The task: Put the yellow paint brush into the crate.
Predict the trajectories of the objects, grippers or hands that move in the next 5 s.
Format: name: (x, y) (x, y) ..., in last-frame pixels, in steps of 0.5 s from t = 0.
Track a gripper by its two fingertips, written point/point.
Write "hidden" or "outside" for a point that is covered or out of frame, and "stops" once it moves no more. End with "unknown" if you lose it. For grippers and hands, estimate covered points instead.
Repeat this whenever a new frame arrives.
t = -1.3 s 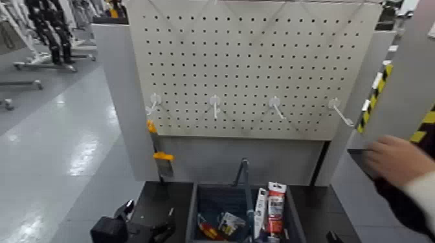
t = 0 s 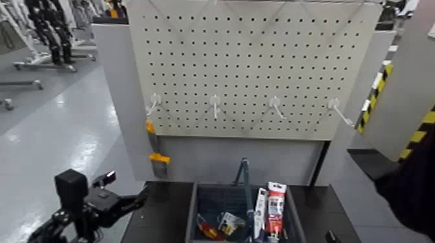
yellow and grey paint brush: (157, 154) (158, 155) (159, 152) (158, 156) (160, 152) (158, 154) (159, 155) (160, 155) (160, 153) (164, 152) (183, 157)
robot's left gripper: (115, 177)/(147, 190) (105, 158)/(135, 172) (115, 147)/(141, 163) (134, 139)/(156, 155) (146, 134)/(165, 150) (153, 134)/(169, 149) (163, 134)/(170, 140) (167, 136)/(168, 136) (166, 134)/(167, 134) (171, 131)/(172, 132) (188, 128)/(188, 129)

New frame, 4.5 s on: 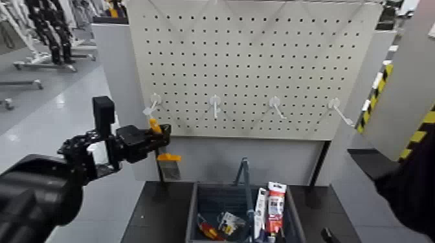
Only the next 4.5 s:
yellow and grey paint brush: (164, 152) (183, 157) (200, 176) (215, 195) (228, 207) (224, 212) (221, 213) (217, 214) stops
robot's left gripper: (171, 131)/(172, 132) (188, 128)/(188, 129) (200, 151)/(200, 151) (214, 170)/(215, 171) (227, 182)/(228, 182) (220, 183)/(231, 185) (196, 168)/(221, 175) (173, 157)/(206, 168) (155, 176)/(192, 187) (146, 196)/(186, 206)

